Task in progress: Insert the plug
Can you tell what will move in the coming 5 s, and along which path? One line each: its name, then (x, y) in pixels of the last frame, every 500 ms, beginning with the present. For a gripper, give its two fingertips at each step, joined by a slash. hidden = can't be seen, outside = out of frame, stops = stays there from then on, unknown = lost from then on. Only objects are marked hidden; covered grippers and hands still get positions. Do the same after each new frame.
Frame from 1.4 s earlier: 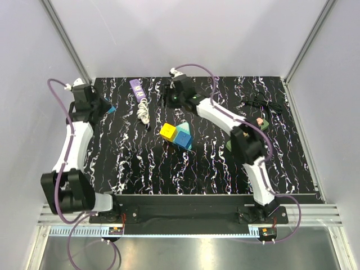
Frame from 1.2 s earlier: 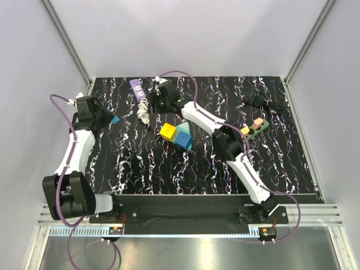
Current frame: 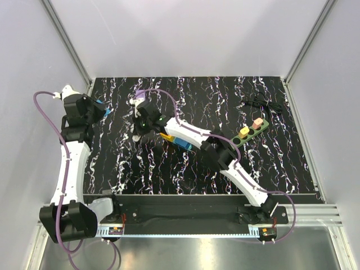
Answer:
blue plug adapter: (103, 109) (109, 116) (121, 127) (128, 132) (129, 134) (129, 135) (130, 137) (132, 138) (135, 138) stops
purple power strip with white cord: (139, 102) (135, 131) (136, 131) (136, 132) (136, 132) (136, 132) (137, 132) (138, 132) (140, 133) stops
robot's left gripper: (101, 107)/(103, 105) (108, 114)/(110, 113) (124, 126)/(127, 126) (130, 129)/(132, 129) (129, 135)/(132, 135) (129, 136)/(132, 136) (131, 137)/(134, 137) (133, 137)/(135, 137) (133, 137)/(136, 136) (134, 141)/(143, 139) (130, 138)/(140, 137)
robot's right gripper: (135, 134)/(135, 134) (126, 171)/(130, 168) (151, 133)/(160, 130) (187, 137)/(203, 134) (190, 138)/(205, 134) (190, 139)/(205, 135) (190, 140)/(205, 136) (189, 140)/(204, 136) (188, 143)/(203, 138) stops

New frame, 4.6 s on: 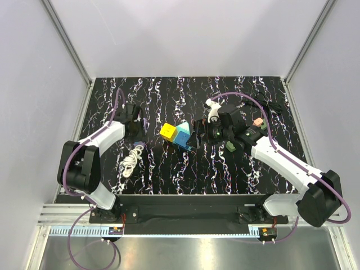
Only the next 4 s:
robot's left gripper: (134, 142)/(142, 141) (130, 136)/(140, 136) (135, 140)/(137, 140) (133, 141)/(136, 141) (132, 140)/(137, 140) (128, 137)/(139, 136) (130, 117)/(149, 117) (150, 110)/(167, 116) (148, 116)/(164, 124)
robot's right gripper: (187, 143)/(202, 139) (187, 143)/(202, 139) (187, 143)/(202, 139) (187, 144)/(202, 139) (187, 144)/(201, 139) (187, 143)/(201, 139) (190, 140)/(206, 138) (211, 123)/(230, 125) (221, 120)/(240, 123)

